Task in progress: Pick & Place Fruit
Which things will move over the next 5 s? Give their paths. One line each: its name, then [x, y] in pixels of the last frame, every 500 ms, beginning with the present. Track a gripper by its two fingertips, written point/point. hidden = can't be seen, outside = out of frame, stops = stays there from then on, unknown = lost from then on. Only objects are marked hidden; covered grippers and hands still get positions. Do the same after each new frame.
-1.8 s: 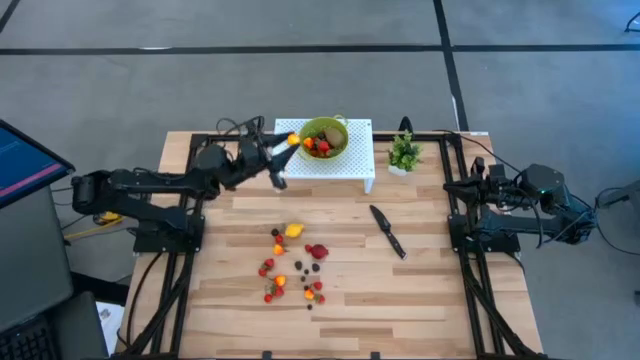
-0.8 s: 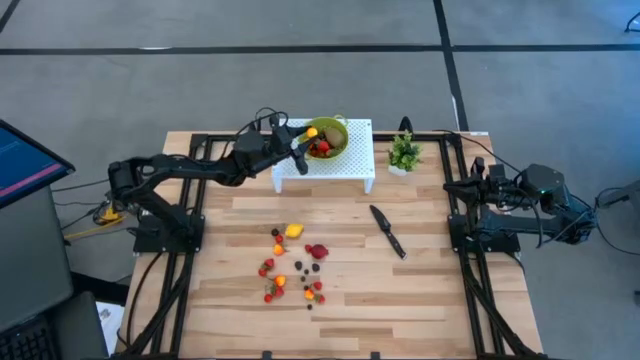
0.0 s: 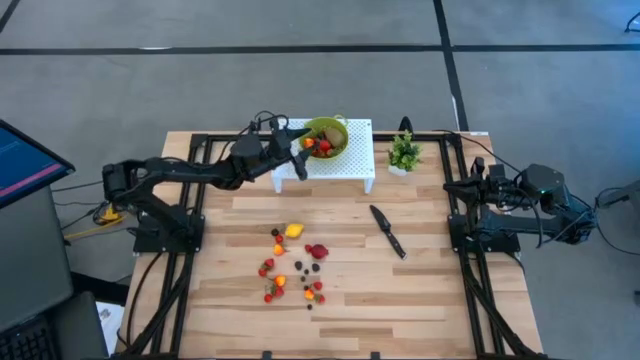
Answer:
robot's left gripper: [313, 130]/[321, 143] [315, 167]/[318, 181] [305, 208]/[305, 219] [287, 222]/[286, 231] [280, 222]/[279, 234] [272, 224]/[271, 235] [275, 226]/[273, 236] [278, 226]/[276, 236] [278, 233]/[276, 240] [279, 231]/[278, 238] [290, 217]/[289, 225]

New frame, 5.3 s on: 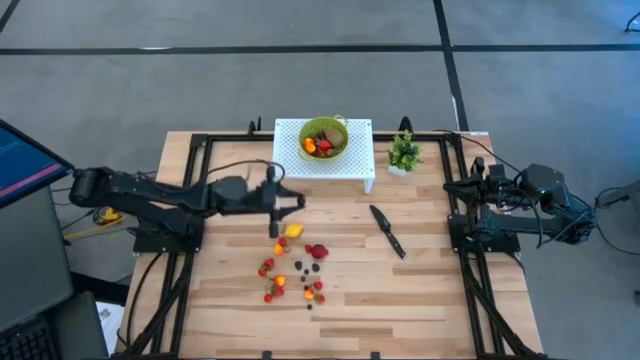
blackberry: [301, 201] [298, 143] [305, 142] [311, 140] stops
robot's left gripper: [305, 195]/[306, 203] [301, 139]/[305, 147] [308, 135]/[312, 142] [312, 139]/[316, 146] [312, 139]/[317, 149] [313, 171]/[315, 182] [305, 226]/[303, 238] [288, 246]/[285, 258] [283, 249]/[281, 259] stops

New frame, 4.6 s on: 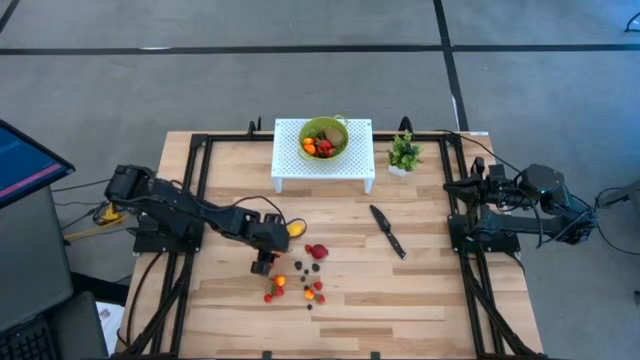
small orange fruit: [278, 250] [278, 250] [278, 250] [284, 250] [289, 250] [308, 181] [309, 143] [313, 133] [315, 135] stops
robot's left gripper: [281, 247]/[279, 256] [280, 247]/[277, 257] [280, 247]/[277, 257] [280, 249]/[278, 256] [294, 246]/[292, 254] [316, 175]/[317, 184] [307, 133]/[311, 141] [316, 126]/[320, 133] [315, 133]/[319, 140] [314, 132]/[320, 142] [310, 126]/[316, 137]

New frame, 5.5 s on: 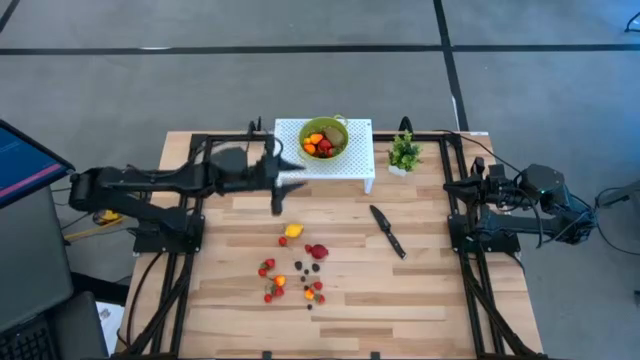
small red fruit with stem: [282, 241] [282, 241] [282, 241] [282, 241] [282, 241] [282, 241] [282, 241] [282, 242] [282, 243] [283, 246] [303, 235]
robot's left gripper: [306, 170]/[308, 182] [292, 229]/[289, 242] [278, 249]/[274, 260] [281, 239]/[280, 249] [282, 234]/[281, 243] [283, 237]/[282, 246] [285, 239]/[283, 248] [284, 240]/[283, 247] [284, 241]/[283, 247] [287, 245]/[286, 252] [306, 232]/[305, 240]

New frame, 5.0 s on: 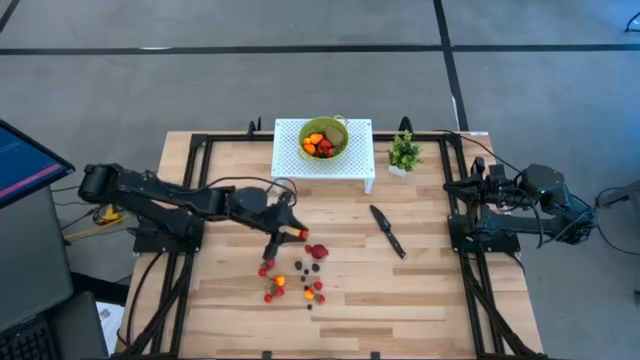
small red fruit with stem: [304, 234] [309, 191] [315, 149] [318, 124] stops
robot's left gripper: [308, 231]/[307, 239] [319, 188]/[318, 196] [314, 134]/[317, 141] [321, 116]/[325, 122] [321, 124]/[324, 130] [321, 124]/[325, 131] [321, 125]/[326, 133] [322, 140]/[324, 149] [311, 195]/[310, 205] [289, 243]/[286, 252] [275, 271]/[269, 280]

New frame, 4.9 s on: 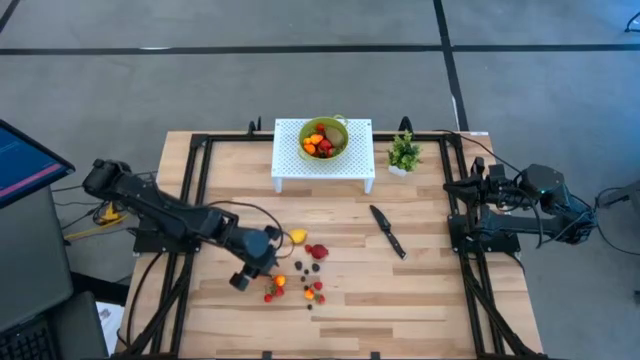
robot's left gripper: [277, 267]/[271, 276] [272, 275]/[266, 284] [265, 273]/[259, 281] [268, 272]/[262, 279] [268, 273]/[262, 280] [266, 271]/[261, 279] [264, 270]/[259, 277] [263, 268]/[258, 276] [263, 268]/[259, 275] [263, 269]/[259, 275] [285, 255]/[282, 263]

